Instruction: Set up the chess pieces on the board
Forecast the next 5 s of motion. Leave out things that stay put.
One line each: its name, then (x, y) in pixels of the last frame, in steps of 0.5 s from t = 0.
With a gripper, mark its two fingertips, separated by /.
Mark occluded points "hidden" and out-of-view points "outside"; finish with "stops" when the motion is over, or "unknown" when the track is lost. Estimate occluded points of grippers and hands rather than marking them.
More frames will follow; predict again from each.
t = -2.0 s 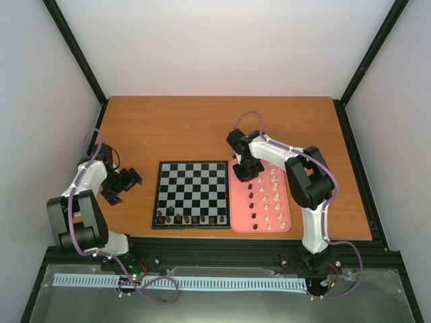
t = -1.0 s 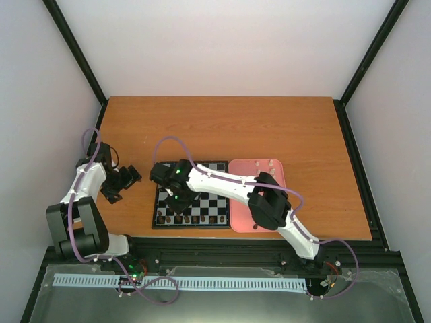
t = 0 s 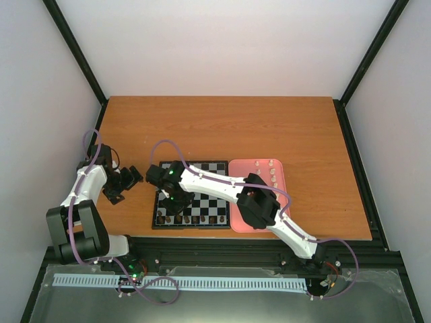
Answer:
robot's right gripper: (179, 212)/(179, 211) (178, 213)/(180, 211) (177, 213)/(181, 210) (173, 208)/(179, 203) (177, 197)/(177, 197) (175, 204)/(175, 204) (173, 207)/(173, 207) (173, 209)/(173, 209) (174, 207)/(175, 207) (202, 184)/(210, 180) (239, 187)/(249, 183)

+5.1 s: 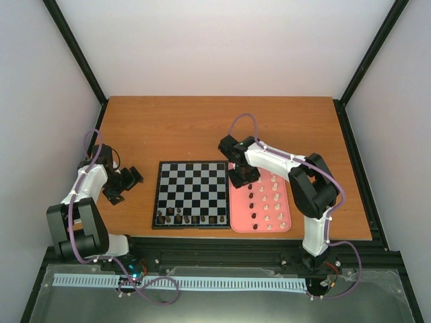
dark chess pawn: (250, 186) (250, 186) (250, 186) hidden hidden hidden hidden hidden hidden (188, 209) (188, 209)
robot's left gripper: (124, 198)/(142, 181) (123, 194)/(141, 178) (122, 193)/(141, 177) (123, 191)/(143, 176) stops
robot's right gripper: (239, 186)/(249, 182) (243, 188)/(253, 184) (250, 187)/(251, 187) (235, 178)/(237, 178) (188, 206)/(190, 205) (188, 209)/(190, 208) (186, 210)/(187, 209) (187, 212)/(188, 211) (185, 212)/(190, 209) (185, 208)/(191, 203) (201, 183)/(209, 178)

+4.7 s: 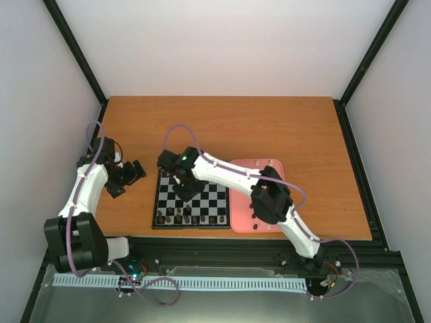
dark chess pawn: hidden (251, 196) (251, 196) (251, 196) hidden hidden hidden hidden hidden (197, 210) (197, 210)
robot's right gripper: (186, 199)/(194, 194) (219, 187)/(227, 182) (244, 194)/(252, 190) (248, 197)/(255, 194) (251, 195)/(252, 195) (229, 185)/(230, 185) (197, 207)/(198, 206) (194, 210)/(195, 210) (196, 211)/(197, 211) (194, 212)/(198, 209) (190, 206)/(195, 202)

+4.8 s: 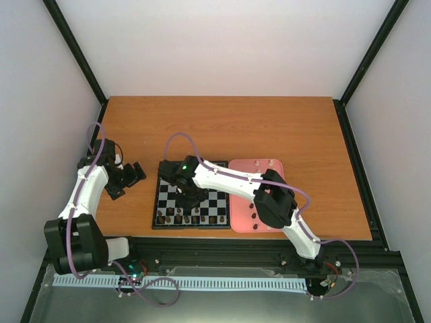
robot's right gripper: (190, 208)/(195, 204) (193, 201)/(198, 198) (192, 204)/(196, 201) (190, 206)/(194, 203) (189, 208)/(193, 205) (192, 202)/(199, 197) (233, 193)/(242, 189) (246, 205)/(255, 201) (249, 207)/(254, 206) (250, 207)/(252, 206) (230, 195)/(231, 194)

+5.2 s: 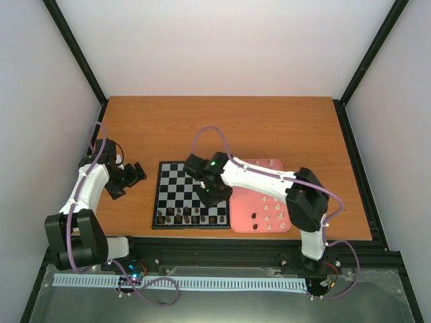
robot's right gripper: (212, 203)/(214, 202) (204, 210)/(206, 209) (204, 213)/(205, 212) (203, 214)/(207, 212) (202, 212)/(208, 208) (217, 198)/(224, 195) (247, 213)/(254, 210) (250, 217)/(257, 214) (253, 216)/(255, 216) (227, 198)/(228, 197) (213, 209)/(214, 208)

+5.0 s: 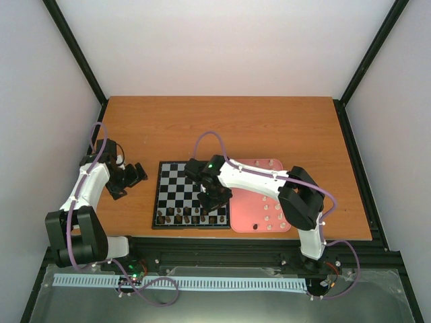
robot's right gripper: (213, 209)/(215, 208) (211, 211)/(212, 211) (212, 214)/(214, 213) (211, 214)/(215, 212) (209, 211)/(217, 207) (230, 207)/(238, 203) (248, 225)/(258, 222) (252, 228)/(259, 226) (252, 221)/(254, 220) (230, 205)/(232, 205) (221, 207)/(222, 206)

